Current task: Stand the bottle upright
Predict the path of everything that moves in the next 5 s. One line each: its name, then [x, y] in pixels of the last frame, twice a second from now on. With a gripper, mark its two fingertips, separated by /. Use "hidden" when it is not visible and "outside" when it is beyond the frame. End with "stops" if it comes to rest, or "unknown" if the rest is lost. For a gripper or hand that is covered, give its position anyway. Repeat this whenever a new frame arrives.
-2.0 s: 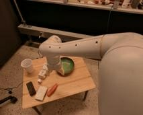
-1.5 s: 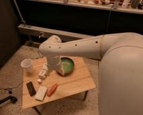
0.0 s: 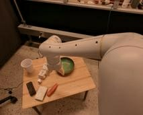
robot's right gripper: [49, 76]/[63, 74] [49, 76]/[63, 74] [49, 76]/[63, 74] [46, 78]/[61, 75] [36, 84]/[51, 79] [30, 85]/[45, 80] [26, 87]/[40, 83] [27, 86]/[40, 83] stops

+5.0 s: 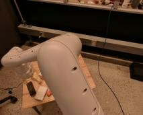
robot's right gripper: [26, 85]/[40, 83] [26, 85]/[40, 83] [28, 84]/[41, 82] [28, 84]/[41, 82] [31, 87]/[44, 83] [31, 87]/[44, 84] [31, 87]/[44, 84] [30, 87]/[43, 83] [29, 87]/[41, 80] [30, 84]/[41, 75] [31, 88]/[38, 77]

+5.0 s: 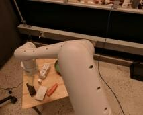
robot's right gripper: [31, 88]/[38, 77] [32, 91]/[35, 80] [33, 90]/[33, 80] [35, 89]/[31, 80] [35, 87]/[27, 80] [35, 85]/[23, 82] [37, 83]/[24, 81] [38, 80]/[25, 80] [41, 81]/[29, 80] [41, 82]/[29, 80] [42, 81]/[31, 80]

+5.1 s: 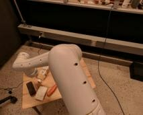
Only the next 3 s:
robot's right gripper: [42, 81]/[31, 80] [44, 83]/[33, 81] [44, 84]/[33, 82] [44, 85]/[33, 83] [40, 84]/[37, 84] [37, 83]/[37, 83] [35, 79]/[34, 79]

